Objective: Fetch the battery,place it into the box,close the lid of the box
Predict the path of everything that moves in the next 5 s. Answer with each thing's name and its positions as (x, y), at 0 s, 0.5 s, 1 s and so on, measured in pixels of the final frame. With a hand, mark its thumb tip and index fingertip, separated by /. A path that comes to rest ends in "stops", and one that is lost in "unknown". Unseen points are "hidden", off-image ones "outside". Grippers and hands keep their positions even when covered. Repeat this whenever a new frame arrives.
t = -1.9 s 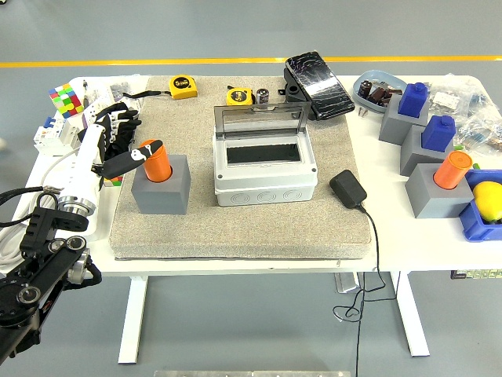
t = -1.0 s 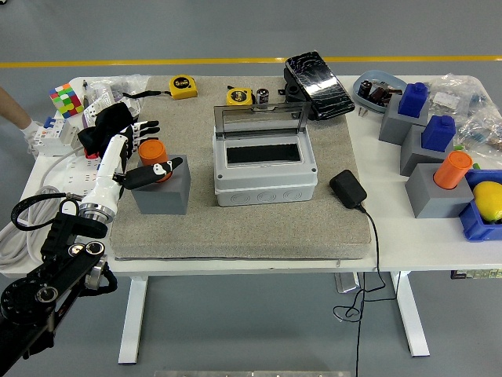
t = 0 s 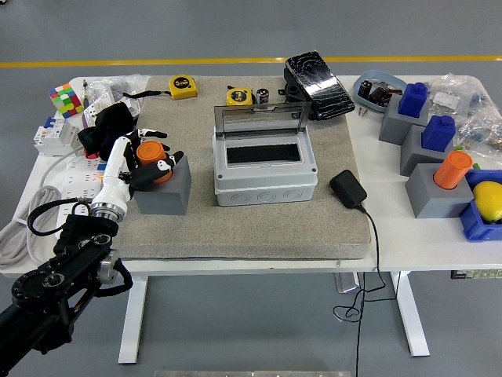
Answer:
orange cylindrical battery: (155, 162) (155, 163) (168, 151) (234, 148) (259, 152) (253, 139) (246, 137) (249, 147) (262, 155) stops
black and white robot hand: (182, 153)/(166, 136) (184, 148)/(169, 146) (199, 139)/(185, 136) (268, 160)/(258, 138) (285, 168)/(285, 144) (273, 155)/(274, 132) (261, 154)/(264, 127) (269, 155)/(280, 123) (294, 157)/(310, 107) (312, 132)/(301, 83) (317, 124)/(290, 80)
human hand on the left: outside outside outside outside (151, 11)/(153, 20) (197, 93)/(187, 115) (217, 110)/(209, 132) (217, 112)/(210, 134) (217, 112)/(212, 138) stops
human hand on the right: outside outside outside outside outside (296, 44)/(303, 71) (299, 118)/(314, 149) stops

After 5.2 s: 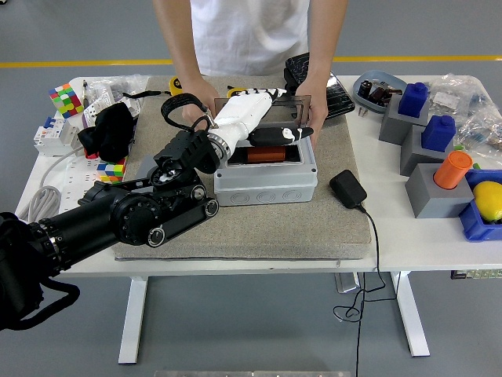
tinted transparent box lid: (261, 115) (264, 126) (264, 141) (264, 147) stops
black and white robot hand: (312, 130)/(285, 91) (315, 149)/(296, 113) (328, 181)/(312, 145) (323, 183)/(306, 149) (313, 150)/(295, 117) (225, 97)/(207, 78) (154, 97)/(140, 85) (129, 97)/(116, 87) (133, 104)/(119, 94) (138, 111)/(122, 98) (133, 110)/(118, 98)
human hand on the left: (218, 112)/(211, 139) (220, 122)/(213, 141) (224, 123)/(213, 145) (223, 119)/(208, 145) outside outside outside outside outside outside outside
human hand on the right: (300, 119)/(313, 148) (300, 120)/(314, 146) (297, 122)/(314, 145) (296, 122)/(313, 147) (209, 31)/(215, 46) outside outside outside outside outside outside

